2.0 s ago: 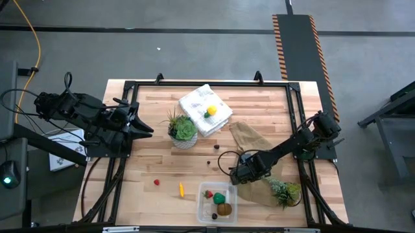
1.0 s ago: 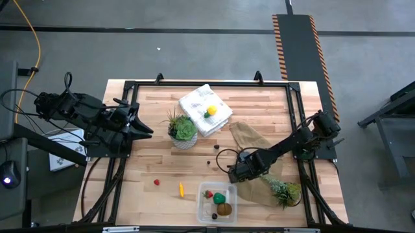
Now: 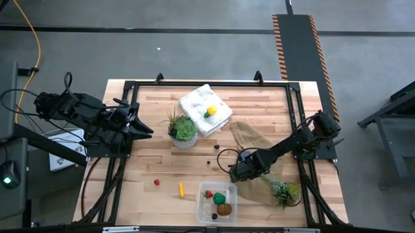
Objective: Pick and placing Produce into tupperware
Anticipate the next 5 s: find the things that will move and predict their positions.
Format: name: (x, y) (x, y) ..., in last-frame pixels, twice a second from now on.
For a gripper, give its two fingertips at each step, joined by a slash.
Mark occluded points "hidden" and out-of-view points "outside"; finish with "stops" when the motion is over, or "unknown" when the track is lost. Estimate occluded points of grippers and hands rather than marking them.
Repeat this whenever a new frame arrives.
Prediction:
red raspberry: hidden hidden hidden (221, 163) hidden hidden hidden hidden hidden (204, 208) hidden
robot's left gripper: (154, 133)/(152, 136) (154, 133)/(152, 136) (154, 133)/(152, 136) (154, 132)/(153, 136) (159, 136)/(159, 139) (167, 142)/(166, 145) (159, 156)/(158, 159) (154, 160)/(152, 163) (154, 160)/(152, 163) (155, 158)/(154, 162) (158, 155)/(156, 158)
robot's right gripper: (243, 177)/(247, 176) (240, 171)/(243, 171) (230, 160)/(232, 159) (219, 169)/(219, 167) (228, 188)/(227, 184) (227, 193)/(226, 189) (215, 198)/(215, 194) (214, 199)/(215, 195) (212, 201)/(214, 196) (209, 202)/(212, 196) (191, 184)/(193, 177)

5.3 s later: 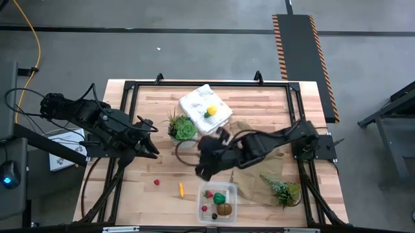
robot's left gripper: (159, 154)/(157, 158) (167, 127)/(168, 130) (167, 96)/(169, 98) (171, 86)/(173, 88) (179, 78)/(181, 80) (179, 76)/(180, 78) (179, 76)/(180, 78) (178, 79)/(180, 81) (179, 81)/(180, 83) (177, 86)/(178, 88) (178, 92)/(179, 95)
robot's right gripper: (196, 154)/(199, 147) (207, 111)/(212, 106) (208, 78)/(213, 73) (216, 63)/(221, 59) (221, 57)/(226, 54) (218, 65)/(222, 62) (218, 83)/(223, 79) (214, 89)/(220, 84) (211, 87)/(219, 83) (210, 86)/(218, 82) (208, 83)/(220, 84)

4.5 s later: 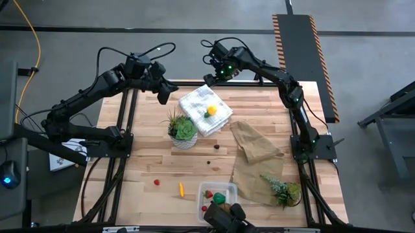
robot's left gripper: (177, 86)/(178, 88) (178, 92)/(179, 95) (178, 97)/(178, 99) stops
robot's right gripper: (210, 86)/(218, 82) (208, 83)/(220, 84) (202, 76)/(213, 81) (200, 67)/(211, 74) (205, 73)/(216, 81) (202, 87)/(213, 94) (206, 96)/(217, 104) (207, 100)/(217, 109) (205, 104)/(215, 112) stops

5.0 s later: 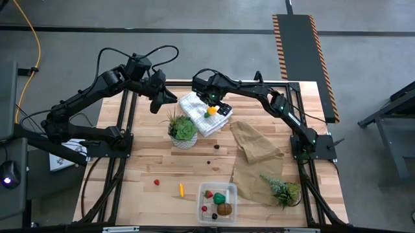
yellow lemon with green leaf: (211, 111) (211, 111) (211, 111) (211, 111) (211, 111) (210, 111) (210, 111) (209, 111) (208, 102) (207, 93) (206, 84)
robot's right gripper: (208, 104)/(218, 112) (206, 106)/(216, 114) (206, 107)/(216, 114) (207, 107)/(215, 113) (207, 107)/(215, 112) (208, 107)/(214, 112) (208, 107)/(214, 111) (209, 107)/(215, 111) (206, 101)/(212, 105) (203, 91)/(209, 95) (204, 80)/(211, 84)

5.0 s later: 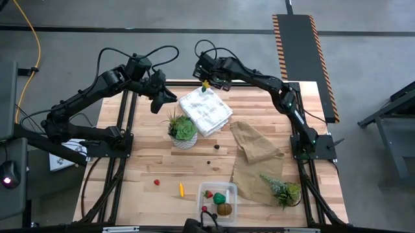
yellow lemon with green leaf: (206, 84) (213, 83) (219, 81) (220, 97) (218, 125) (216, 151) (214, 170) (212, 182) hidden hidden hidden
robot's left gripper: (176, 98)/(176, 101) (176, 96)/(176, 99) (175, 97)/(176, 99) (173, 103)/(174, 104) (165, 113)/(167, 114) (157, 125)/(158, 126) (155, 135)/(155, 137) (153, 142)/(153, 144) stops
robot's right gripper: (204, 80)/(211, 84) (205, 71)/(212, 73) (213, 72)/(219, 68) (220, 108)/(222, 99) (221, 135)/(221, 125) (215, 160)/(216, 150) (213, 182)/(215, 172) (213, 194)/(215, 184) (212, 202)/(214, 193) (213, 203)/(214, 193) (214, 206)/(216, 196)

